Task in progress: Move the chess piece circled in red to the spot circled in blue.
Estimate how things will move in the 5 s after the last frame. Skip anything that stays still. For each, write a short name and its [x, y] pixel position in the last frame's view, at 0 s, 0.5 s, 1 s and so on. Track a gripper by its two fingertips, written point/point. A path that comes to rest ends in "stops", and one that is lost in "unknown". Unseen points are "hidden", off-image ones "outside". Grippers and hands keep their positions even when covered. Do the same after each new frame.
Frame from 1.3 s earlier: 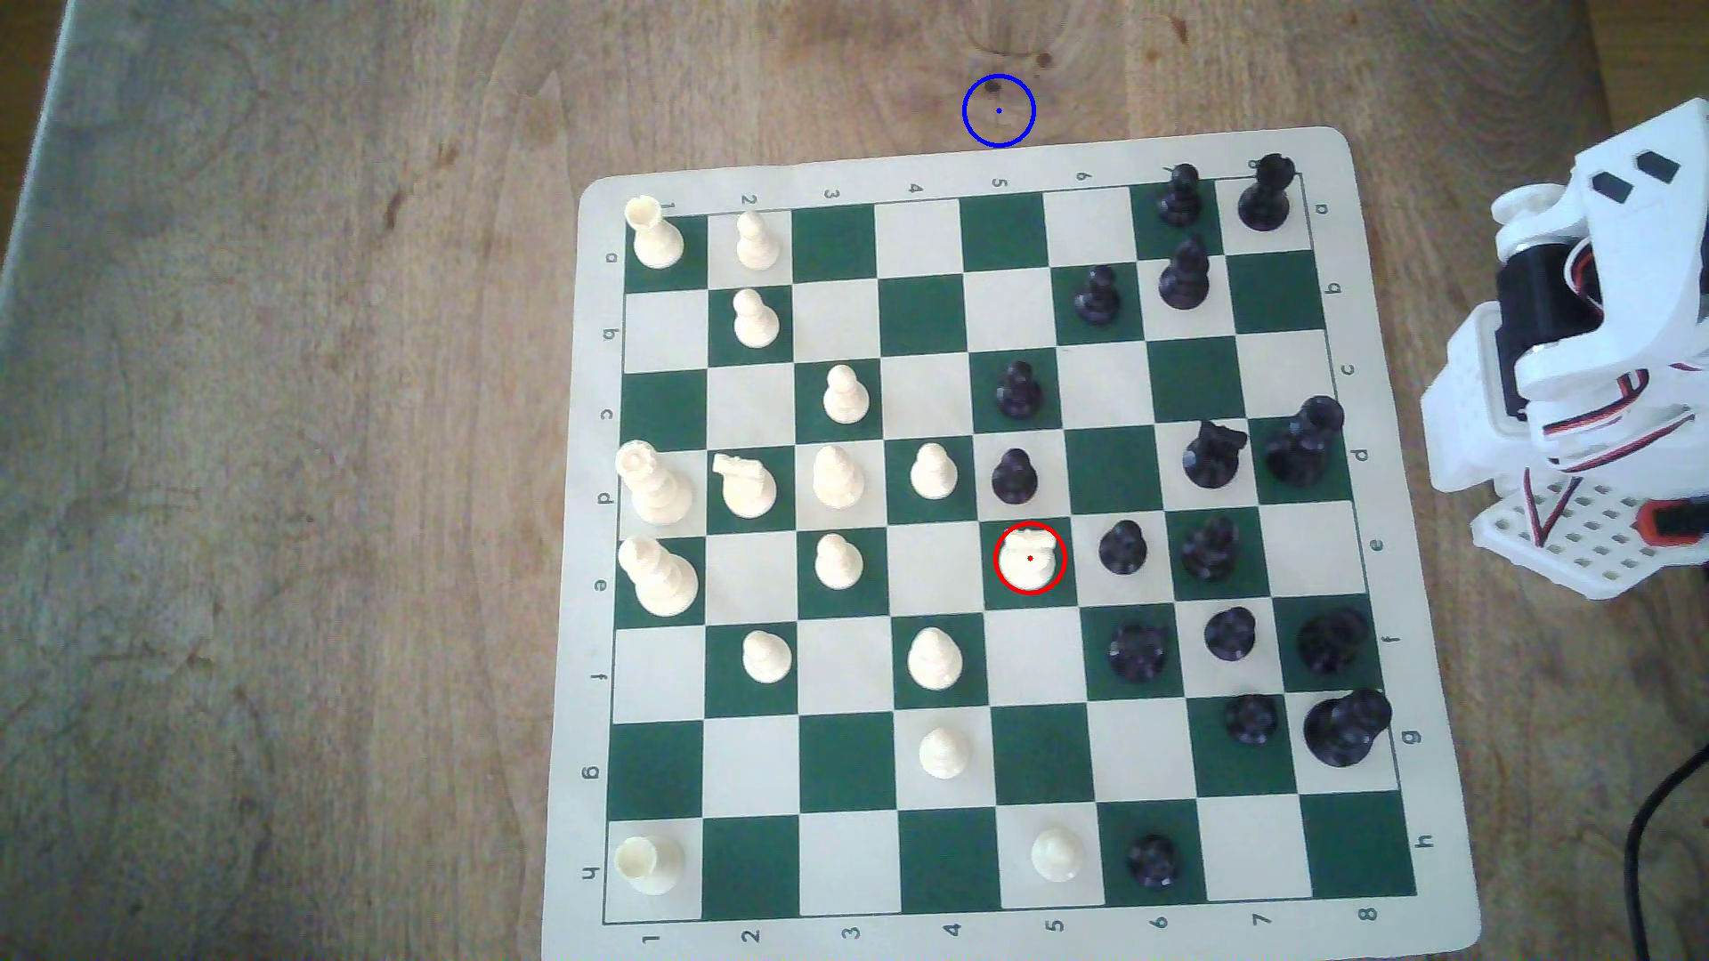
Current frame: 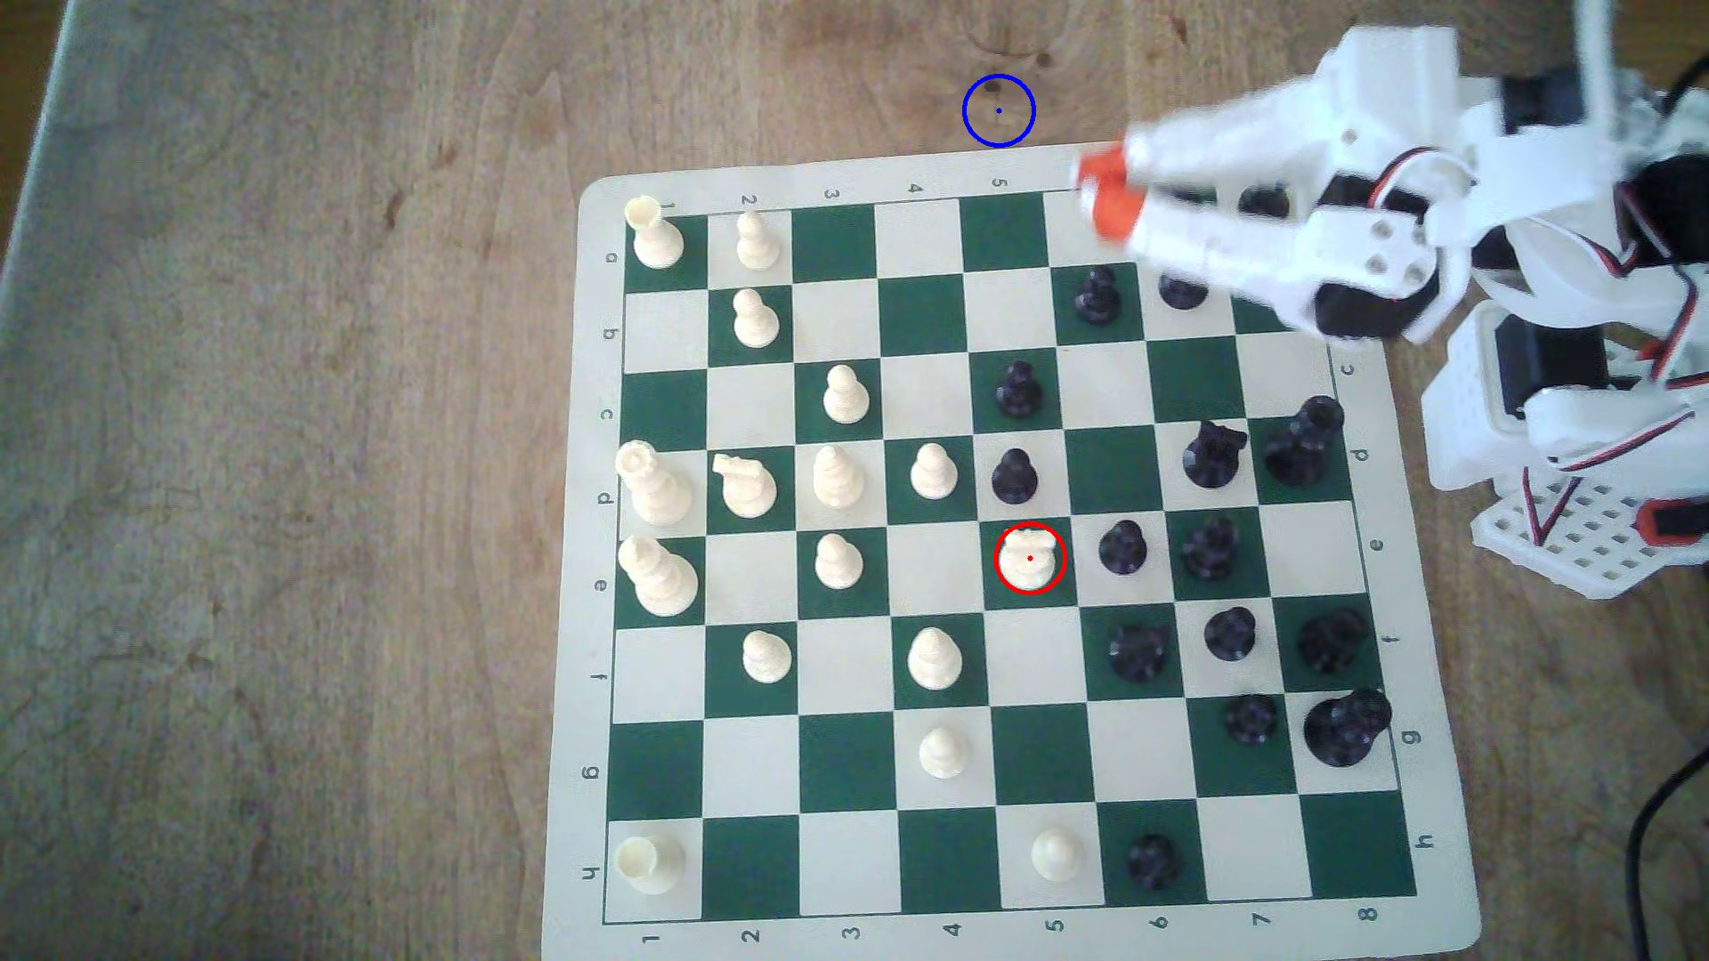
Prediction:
white chess knight: [1028, 558] [1028, 558] [1028, 558] [1028, 558] [1028, 558] [1028, 558] [1029, 561] [1018, 526] [999, 382] [1001, 168] [1001, 121]
gripper: [1060, 204]/[1060, 205] [1086, 460]/[1091, 474] [1084, 515]/[1099, 571] [1067, 535]/[1077, 571] [1040, 537]/[1049, 573] [1049, 531]/[1056, 564] [1017, 543]/[1023, 569] [1029, 557]/[1031, 565] [1005, 278]/[1004, 287] [1001, 96]/[998, 104] [1016, 96]/[1012, 102]

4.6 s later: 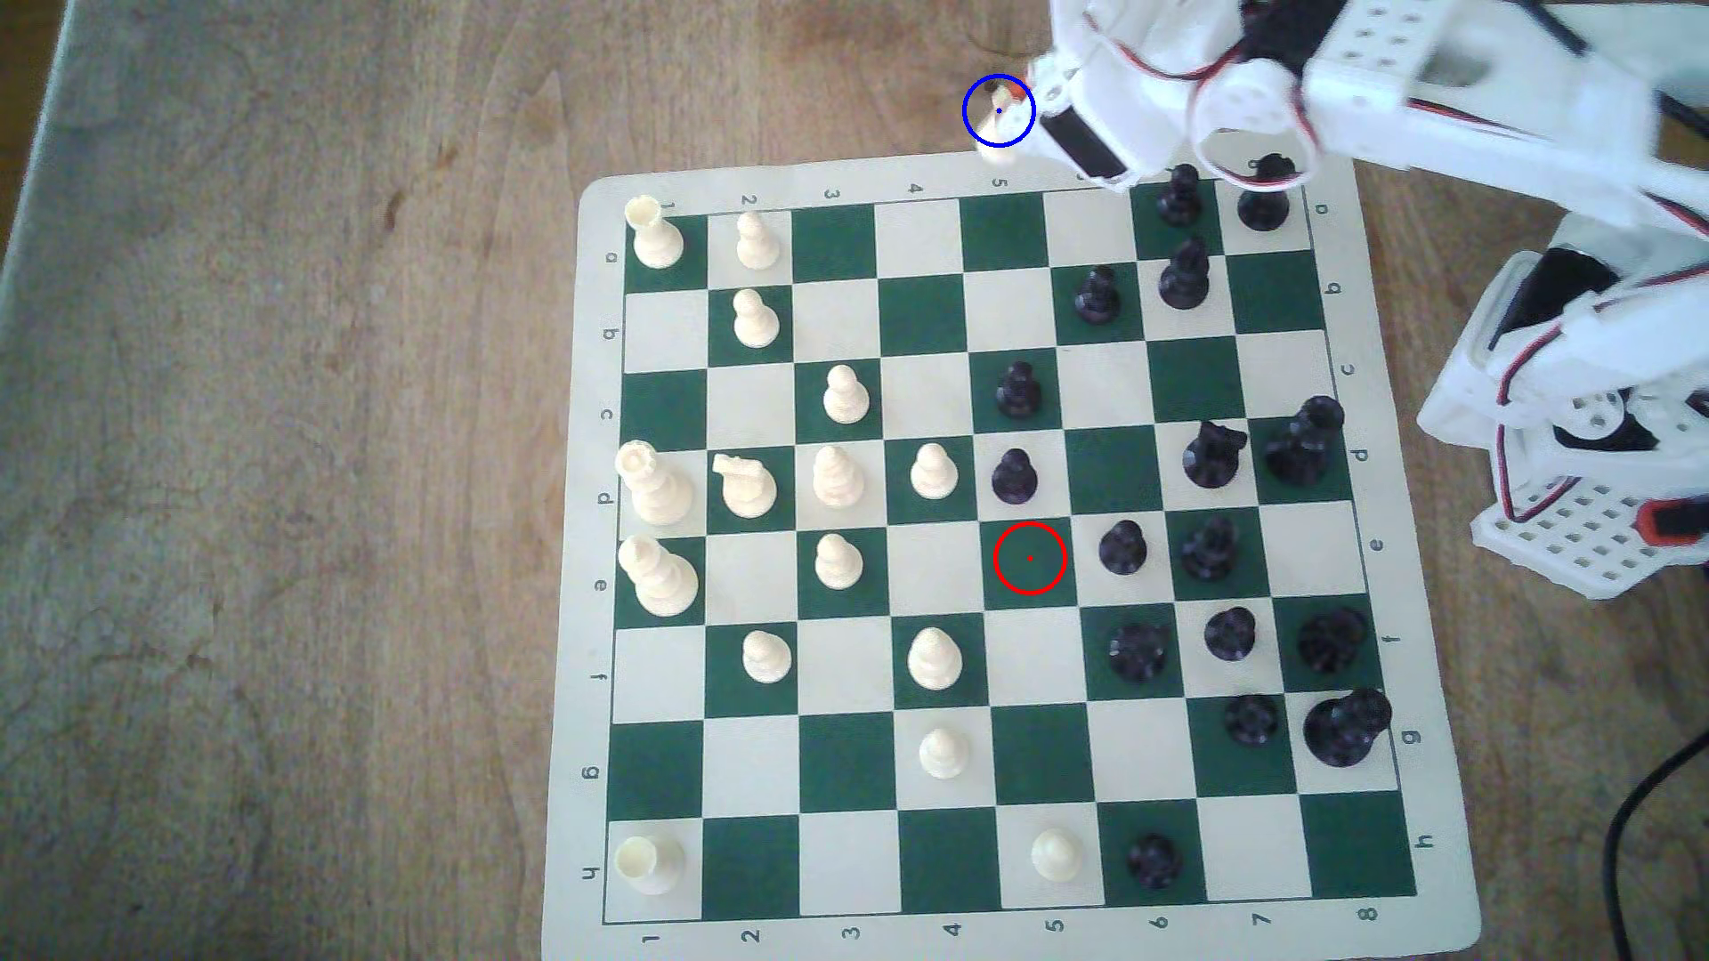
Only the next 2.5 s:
gripper: [1004, 96]/[1000, 103] [1010, 92]/[1005, 98] [1002, 82]/[998, 89] [991, 80]/[987, 86] [984, 73]/[961, 107] [1020, 101]/[993, 146]

